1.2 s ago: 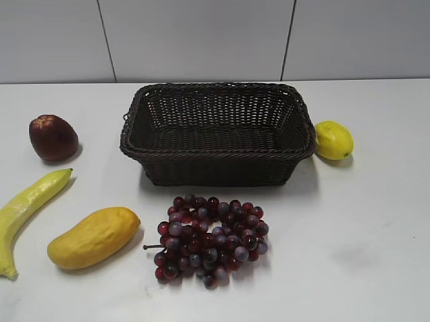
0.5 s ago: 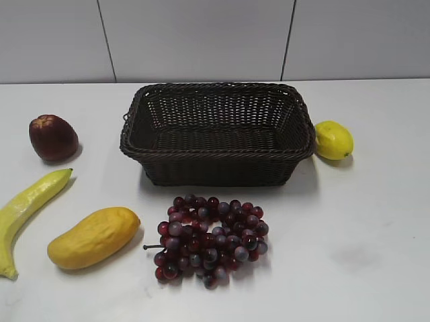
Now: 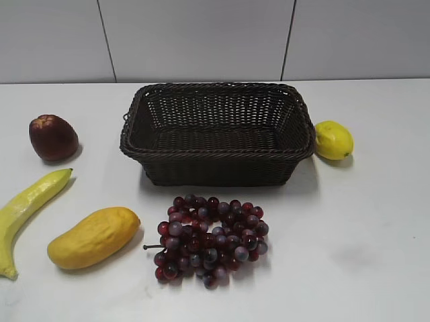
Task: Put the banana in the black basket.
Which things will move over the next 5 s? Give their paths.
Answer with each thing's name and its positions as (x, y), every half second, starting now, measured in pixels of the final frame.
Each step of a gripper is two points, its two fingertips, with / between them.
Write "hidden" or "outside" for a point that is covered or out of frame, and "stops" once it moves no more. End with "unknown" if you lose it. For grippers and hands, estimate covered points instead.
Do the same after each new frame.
yellow banana: (24, 212) (24, 212) (24, 212) (24, 212) (24, 212) (21, 207) (17, 201) (28, 94) (86, 80) (154, 97) (222, 114)
robot's left gripper: outside outside outside outside/(9, 225) outside/(28, 229) (12, 207)/(41, 217) (2, 203)/(23, 211) (32, 55)/(51, 65) outside/(149, 13) (225, 60)/(229, 82) (229, 103)/(231, 123)

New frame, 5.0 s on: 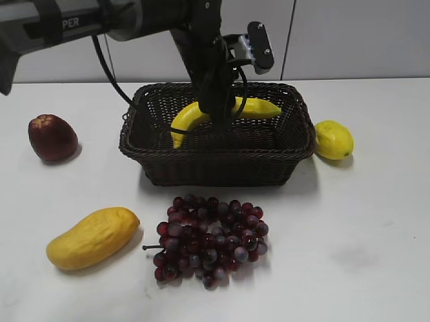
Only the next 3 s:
yellow banana: (222, 114) (225, 127) (226, 132) stops
robot's left gripper: (229, 103)/(231, 123) (221, 73)/(229, 105) (102, 37)/(128, 55) (10, 59)/(44, 64) outside outside outside

